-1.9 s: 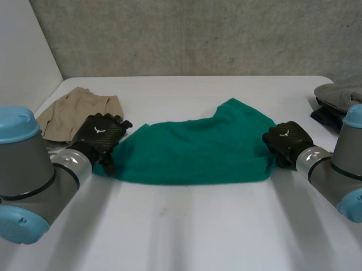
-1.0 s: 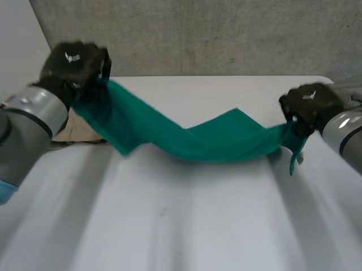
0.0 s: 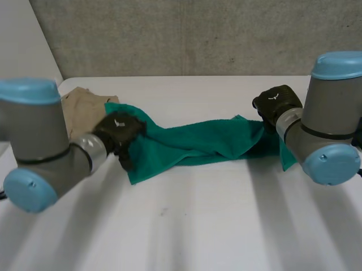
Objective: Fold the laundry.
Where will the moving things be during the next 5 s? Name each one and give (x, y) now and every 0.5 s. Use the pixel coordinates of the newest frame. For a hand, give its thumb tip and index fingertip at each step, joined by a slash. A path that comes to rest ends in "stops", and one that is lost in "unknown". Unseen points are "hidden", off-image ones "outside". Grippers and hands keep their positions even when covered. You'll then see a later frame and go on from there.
green towel: (198, 141) (203, 136) (206, 137) (196, 150) (194, 79) (202, 119) (216, 125) (224, 129) (193, 113) (206, 38) (197, 112)
left robot hand: (130, 168)/(144, 132) (168, 177)/(173, 139) (152, 142)/(154, 117) (117, 104)/(118, 95) (112, 33)/(115, 23) (117, 131)/(127, 111) (130, 141)/(137, 125) (114, 121)/(119, 108) (87, 82)/(90, 70) outside (102, 145)/(107, 131)
right robot hand: (269, 130)/(262, 118) (243, 100)/(236, 86) (253, 100)/(246, 87) (271, 133)/(263, 123) (273, 56)/(265, 40) (257, 136)/(243, 115) (260, 94)/(246, 74) (287, 68)/(273, 51) (296, 107)/(288, 96) outside (289, 161)/(282, 151)

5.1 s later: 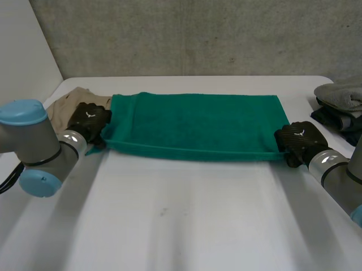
green towel: (196, 126) (201, 133) (203, 134) (203, 132) (202, 132) (201, 131) (200, 131) (196, 139) (192, 150) (185, 147) (177, 140)
left robot hand: (102, 145)/(107, 131) (101, 141)/(106, 130) (105, 138)/(108, 126) (103, 136)/(108, 124) (103, 131)/(108, 120) (104, 126)/(110, 115) (105, 121)/(111, 110) (95, 158)/(104, 147) (82, 206)/(95, 194) (84, 173)/(94, 162) (89, 120)/(96, 111)
right robot hand: (289, 161)/(282, 151) (291, 169)/(281, 147) (295, 178)/(285, 155) (293, 168)/(286, 152) (292, 168)/(284, 151) (292, 171)/(283, 151) (291, 174)/(281, 151) (313, 189)/(299, 168) (341, 207)/(320, 190) (314, 197)/(298, 175) (273, 179)/(264, 151)

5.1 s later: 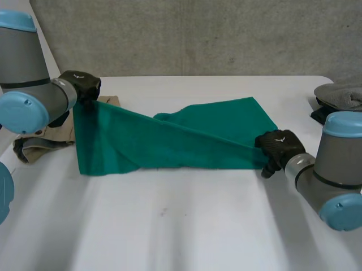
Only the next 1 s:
green towel: (175, 138) (193, 151) (223, 175)
left robot hand: (90, 110)/(96, 100) (91, 146)/(99, 134) (92, 212)/(106, 195)
right robot hand: (265, 175)/(257, 146) (308, 165)/(300, 152) (355, 185)/(341, 172)

